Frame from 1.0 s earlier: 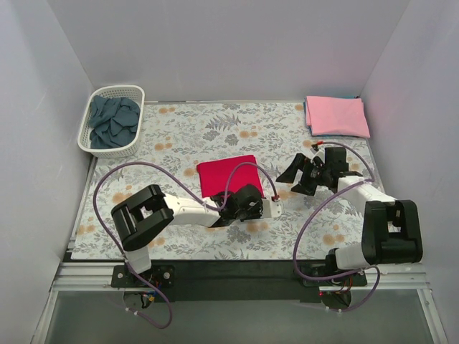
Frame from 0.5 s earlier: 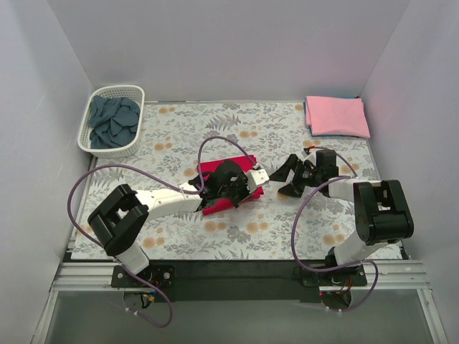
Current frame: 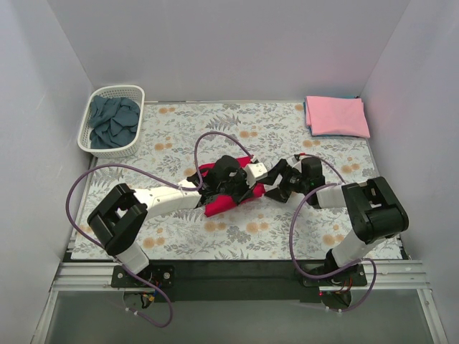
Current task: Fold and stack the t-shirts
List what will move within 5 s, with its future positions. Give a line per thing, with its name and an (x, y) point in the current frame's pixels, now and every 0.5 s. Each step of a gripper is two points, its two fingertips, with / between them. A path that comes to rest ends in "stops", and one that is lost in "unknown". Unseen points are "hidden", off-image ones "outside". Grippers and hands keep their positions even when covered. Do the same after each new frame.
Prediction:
folded red t-shirt: (229, 185) (230, 186) (248, 179) (270, 170) (291, 147) (307, 120) (313, 106) (318, 98) (324, 100) (329, 105) (334, 109)
robot's left gripper: (254, 194)/(255, 196) (255, 194)/(256, 196) (256, 194)/(256, 196) (246, 145)/(257, 153) (254, 139)/(265, 140) (234, 157)/(246, 159) (232, 161)/(244, 164) (232, 161)/(245, 164) (231, 163)/(245, 167) (229, 169)/(243, 172) (227, 173)/(242, 176)
robot's right gripper: (256, 180)/(265, 192) (252, 175)/(257, 184) (252, 178)/(253, 179) (278, 165)/(278, 165) (309, 133)/(309, 133) (316, 111)/(316, 111) (322, 87)/(322, 87) (326, 82)/(326, 82) (336, 83)/(336, 83) (343, 95)/(343, 95) (346, 97)/(354, 94)

